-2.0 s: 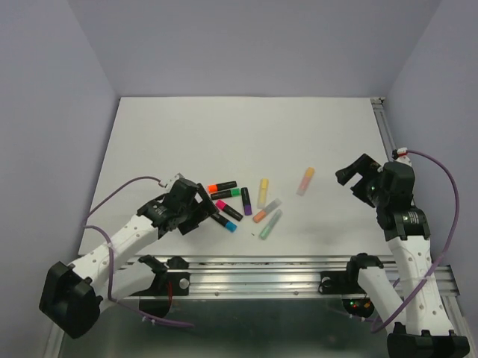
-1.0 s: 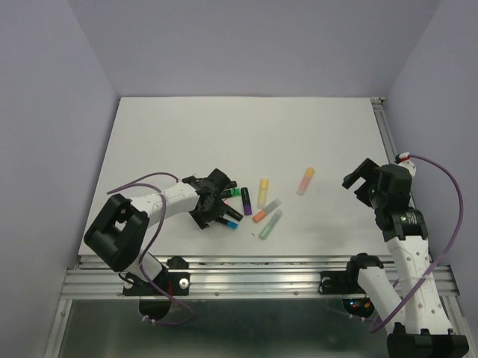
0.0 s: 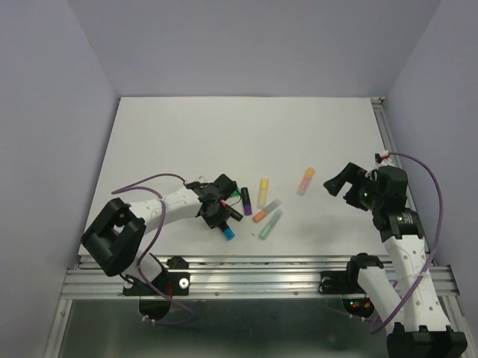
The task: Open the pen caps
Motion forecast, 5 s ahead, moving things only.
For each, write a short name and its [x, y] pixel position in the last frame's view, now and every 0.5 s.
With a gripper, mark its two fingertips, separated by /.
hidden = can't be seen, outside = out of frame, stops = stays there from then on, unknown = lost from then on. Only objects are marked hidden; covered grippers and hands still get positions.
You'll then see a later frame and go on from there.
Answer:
black highlighter body with blue tip: [223, 225] [228, 208] [234, 192] [236, 187] [238, 187] [240, 187] [243, 189] [204, 173] [191, 173] [182, 171] [178, 157]
blue cap: [229, 234] [235, 216] [242, 199] hidden hidden hidden hidden hidden hidden [333, 189] [334, 183]
robot's left gripper: [219, 224]/[224, 220] [227, 200]/[233, 195] [234, 188]/[239, 184] [236, 188]/[241, 184] [238, 189]/[243, 184] [239, 188]/[244, 184] [240, 188]/[245, 182] [199, 171]/[203, 166] [177, 171]/[183, 167] [174, 171]/[180, 169] [173, 144]/[179, 141]
robot's right gripper: [323, 183]/[344, 193] [259, 220]/[274, 212] [239, 206]/[256, 198] [239, 199]/[242, 197] [240, 202]/[243, 200] [240, 201]/[244, 200] [246, 205]/[249, 204] [253, 227]/[256, 226] [310, 189]/[314, 191] [333, 194]/[337, 196] [335, 175]/[339, 177]

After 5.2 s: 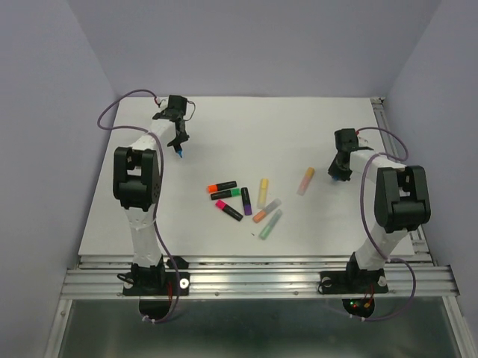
black highlighter body with pink tip: [232, 212] [232, 212] [232, 212] [232, 212] [232, 212] [232, 212] [232, 215] [246, 227] [271, 218] [278, 211] [277, 210]
pink cap: [220, 204] [220, 204] [220, 204] [220, 204] hidden hidden hidden hidden [282, 199] stops
robot's left gripper: [173, 144]/[179, 142] [169, 151]/[182, 147] [173, 163]/[189, 156] [211, 217]/[227, 209] [220, 219]/[235, 209] [225, 216]/[237, 208] [229, 215]/[235, 211] [238, 226]/[246, 226] [272, 215]/[279, 218] [274, 211]/[281, 213] [273, 209]/[280, 211]
robot's right gripper: [335, 177]/[339, 179] [330, 171]/[345, 179] [329, 160]/[352, 171] [324, 182]/[346, 194] [324, 180]/[346, 192] [323, 182]/[345, 193] [323, 182]/[345, 193] [305, 182]/[322, 189] [272, 186]/[285, 186] [267, 188]/[278, 188] [269, 191]/[273, 191]

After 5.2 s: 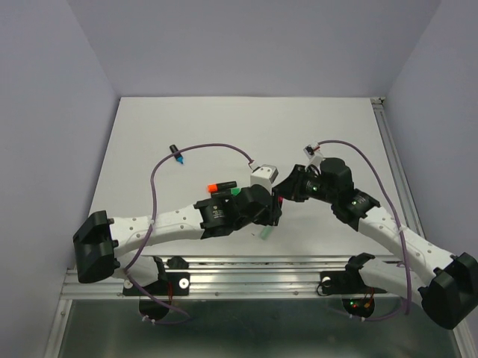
black highlighter body with pink tip: [277, 210] [283, 200] [289, 191] [293, 186] [288, 192] [281, 194] [265, 202] [232, 178] hidden hidden hidden
pink cap: [280, 198] [287, 188] [293, 178] [297, 172] [291, 178] [284, 181] [291, 165] [310, 171] [322, 181] [325, 189] [325, 198]
robot's left gripper: [273, 209]/[281, 211] [274, 210]/[280, 211] [272, 244]/[272, 244] [269, 209]/[290, 216] [283, 194]/[300, 203] [289, 203]/[291, 204] [275, 226]/[277, 227] [255, 197]/[258, 196] [203, 174]/[205, 173] [194, 165]/[196, 164] [190, 163]/[194, 162]
robot's right gripper: [270, 191]/[272, 191] [274, 185]/[278, 186] [298, 147]/[301, 149] [290, 163]/[293, 163] [283, 169]/[285, 169] [281, 169]/[282, 169] [292, 142]/[294, 143] [308, 145]/[311, 146] [324, 176]/[328, 178] [325, 183]/[329, 185] [323, 184]/[330, 188]

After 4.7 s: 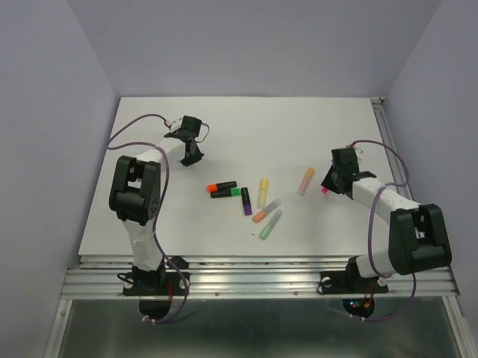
pink cap: [325, 189] [326, 205] [327, 218] [328, 222] stops
black highlighter body with purple tip: [246, 198] [246, 198] [246, 198] [246, 198] [246, 198] [246, 198] [246, 198] [245, 198] [245, 198] [247, 192] [253, 172]
purple cap: [247, 210] [247, 210] [247, 210] [247, 210] [247, 210] [247, 210] [247, 210] [247, 210] [247, 210] [250, 204] [258, 184]
robot's left gripper: [192, 163]/[194, 161] [188, 164]/[195, 161] [186, 162]/[207, 152] [227, 192]/[250, 186] [236, 196]/[258, 191] [235, 200]/[255, 196] [235, 199]/[252, 195] [239, 199]/[250, 197] [241, 199]/[248, 198] [244, 190]/[251, 188] [249, 169]/[257, 166]
robot's right gripper: [325, 183]/[329, 185] [320, 185]/[332, 191] [317, 177]/[340, 187] [320, 179]/[343, 189] [320, 179]/[343, 189] [320, 180]/[343, 190] [320, 180]/[343, 190] [321, 179]/[344, 190] [323, 179]/[346, 189] [298, 180]/[315, 182] [260, 196]/[277, 188]

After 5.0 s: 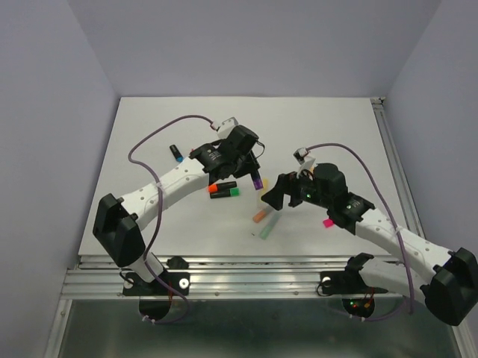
black highlighter body with purple tip: [253, 172] [255, 172] [256, 171] [257, 171] [258, 168] [246, 157] [213, 153] [187, 165] [176, 171] [171, 172] [168, 168]
purple cap: [258, 184] [259, 185] hidden hidden hidden [269, 207] [290, 206] [315, 200] [323, 203] stops
robot's left gripper: [249, 169]/[257, 165] [252, 171]/[260, 168] [253, 170]/[260, 167] [252, 170]/[259, 166] [255, 165]/[263, 162] [225, 142]/[231, 137] [208, 141]/[215, 138] [177, 164]/[184, 161] [173, 172]/[180, 169] [163, 167]/[170, 164] [160, 166]/[172, 160]
robot's right gripper: [260, 197]/[277, 190] [251, 181]/[266, 176] [250, 182]/[262, 179] [255, 183]/[257, 183] [259, 181]/[262, 181] [258, 211]/[260, 210] [280, 200]/[283, 200] [313, 195]/[317, 197] [321, 200]/[327, 203] [314, 187]/[338, 197] [316, 185]/[340, 194]

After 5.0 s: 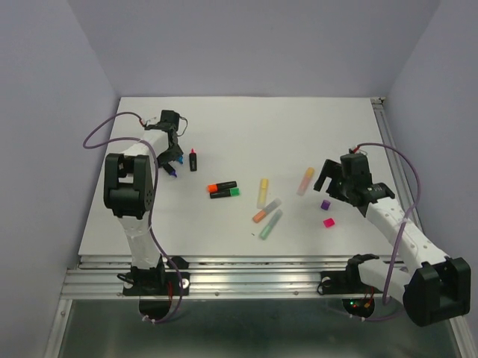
pale green translucent highlighter: [270, 225] [270, 225] [270, 225] [270, 224] [268, 223] [266, 222] [268, 223] [269, 213] [268, 194] [267, 175] [267, 175]
robot's left gripper: [160, 166]/[172, 160] [180, 162]/[197, 155] [253, 204]/[271, 207] [273, 217]/[289, 222] [271, 217]/[286, 222] [270, 215]/[284, 220] [267, 216]/[278, 220] [269, 219]/[275, 221] [273, 193]/[281, 193] [259, 164]/[266, 160] [260, 166]/[266, 162]
robot's right gripper: [316, 185]/[340, 194] [316, 186]/[340, 195] [318, 187]/[342, 197] [320, 185]/[344, 195] [320, 184]/[344, 195] [320, 184]/[344, 195] [320, 184]/[344, 195] [321, 184]/[344, 194] [310, 182]/[332, 186] [279, 189]/[293, 184] [265, 187]/[276, 182]

